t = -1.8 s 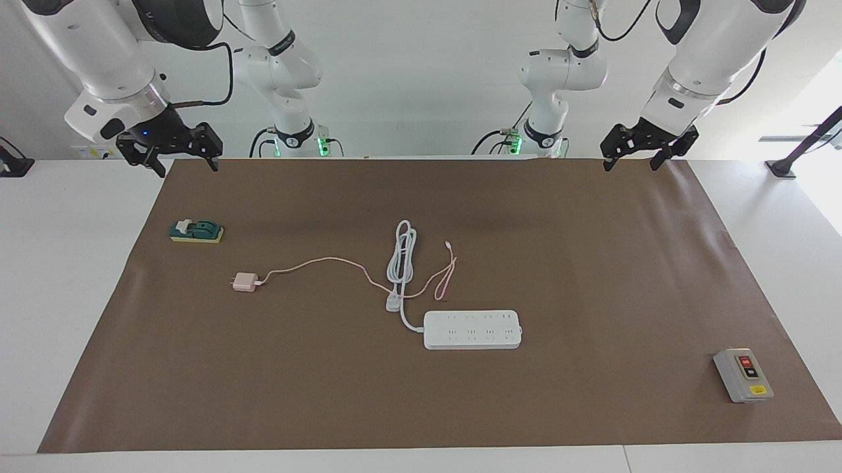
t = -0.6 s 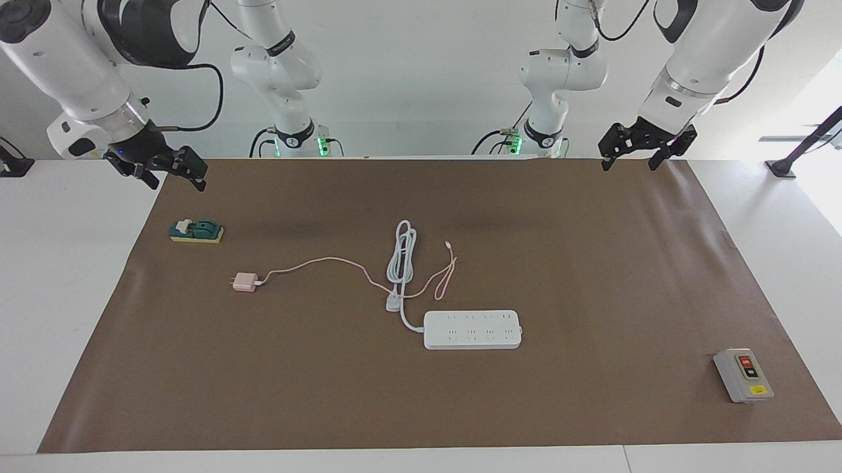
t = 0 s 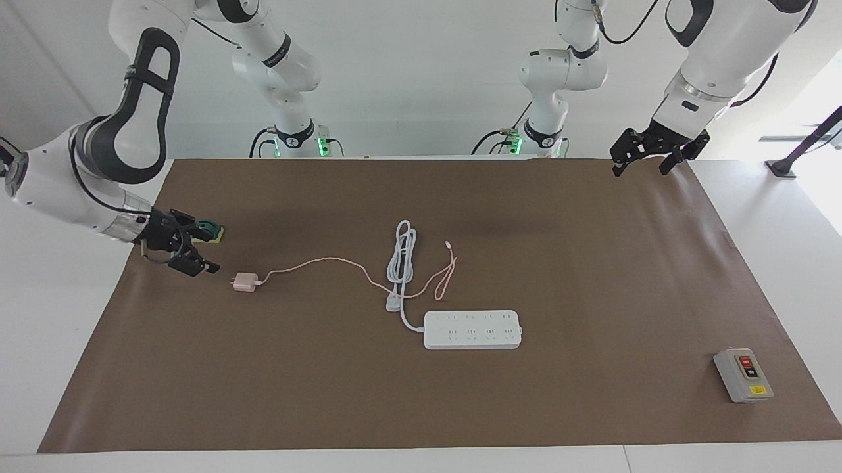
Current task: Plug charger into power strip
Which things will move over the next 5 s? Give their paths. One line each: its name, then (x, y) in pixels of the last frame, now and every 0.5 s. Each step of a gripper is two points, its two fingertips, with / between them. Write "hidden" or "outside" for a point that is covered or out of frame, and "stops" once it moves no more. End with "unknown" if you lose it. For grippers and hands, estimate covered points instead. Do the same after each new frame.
pink charger with cable: (245, 281) (245, 281) (245, 281) (245, 281) (245, 281) (246, 280) (268, 280) (341, 266) (404, 258) (436, 260) (441, 267)
robot's left gripper: (618, 171)/(662, 169) (598, 201)/(640, 202) (552, 211)/(586, 222) (509, 226)/(523, 247) (473, 235)/(474, 258) (458, 243)/(455, 262) (441, 247)/(437, 264) (439, 248)/(435, 266) (440, 251)/(437, 269) (445, 262)/(444, 282) (445, 259)/(443, 278)
robot's right gripper: (209, 239)/(216, 267) (230, 262)/(227, 294) (249, 262)/(246, 292) (249, 266)/(244, 296) (250, 267)/(245, 295) (250, 275)/(247, 291) (265, 276)/(263, 293) (344, 260)/(345, 278) (402, 253)/(405, 270) (432, 256)/(436, 274) (436, 263)/(439, 281)

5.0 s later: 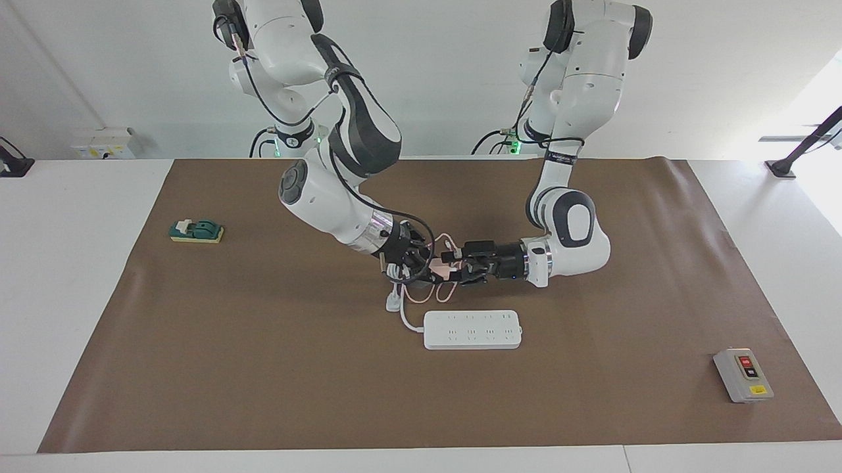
pink charger with cable: (441, 267) (443, 269) (443, 271) (445, 273) (455, 275) (495, 265) (561, 243) (611, 221) (633, 215) (623, 222) (570, 262)
robot's left gripper: (445, 259)/(443, 279) (446, 257)/(444, 276) (441, 261)/(440, 274) (439, 264)/(438, 271) (453, 268)/(454, 276) (492, 257)/(498, 263) (563, 228)/(573, 231) (602, 215)/(614, 216) (626, 206)/(639, 204) (616, 217)/(625, 211) (553, 265)/(557, 254)
robot's right gripper: (436, 262)/(439, 280) (438, 264)/(442, 282) (438, 265)/(441, 283) (437, 265)/(440, 283) (410, 260)/(412, 297) (336, 248)/(335, 286) (279, 229)/(293, 259) (218, 221)/(255, 232) (178, 197)/(226, 193) (168, 176)/(217, 170) (161, 173)/(211, 169)

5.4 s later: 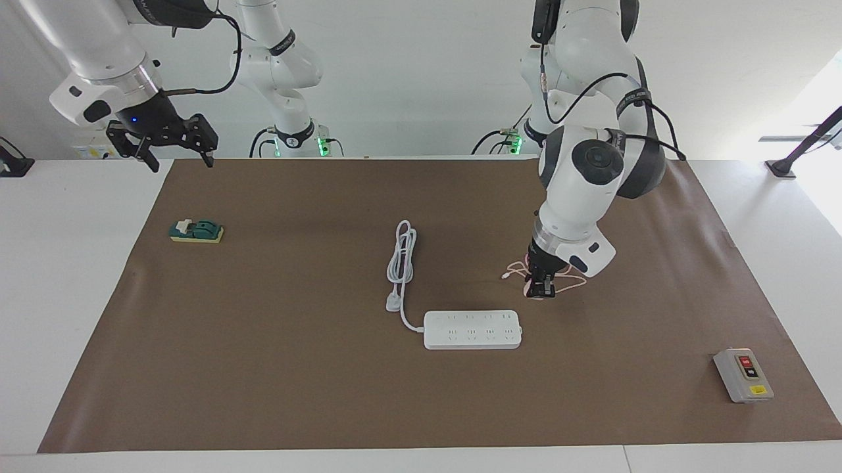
pink charger with cable: (537, 288) (517, 304) (510, 308) stops
robot's left gripper: (533, 294)/(531, 282) (516, 310)/(512, 298) (508, 313)/(504, 302) (510, 316)/(506, 304) (511, 316)/(507, 304) (507, 316)/(503, 304) (506, 318)/(502, 307) (506, 319)/(502, 307) (506, 320)/(502, 308) (506, 321)/(503, 308) (528, 329)/(521, 293)

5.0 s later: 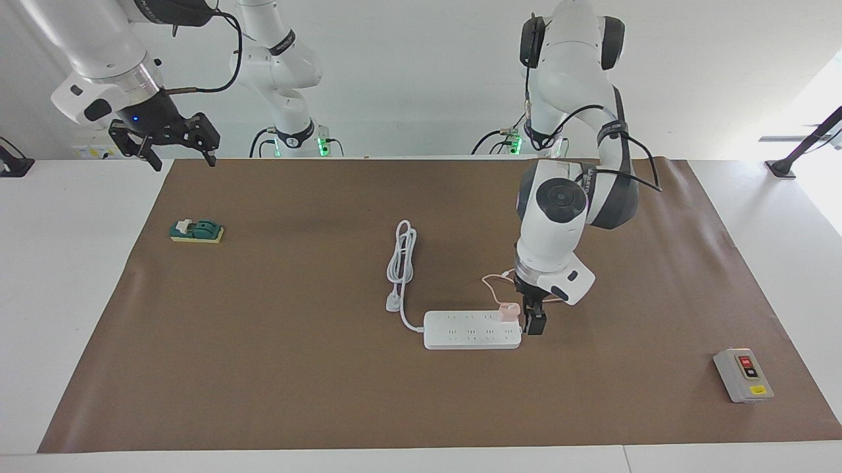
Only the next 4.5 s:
robot's left gripper: (530, 328)/(523, 292) (619, 294)/(626, 259) (689, 251)/(714, 228) (711, 183)/(752, 174) (642, 175)/(682, 168) (625, 176)/(669, 172) (622, 174)/(666, 170) (624, 168)/(668, 164) (623, 168)/(667, 163) unknown

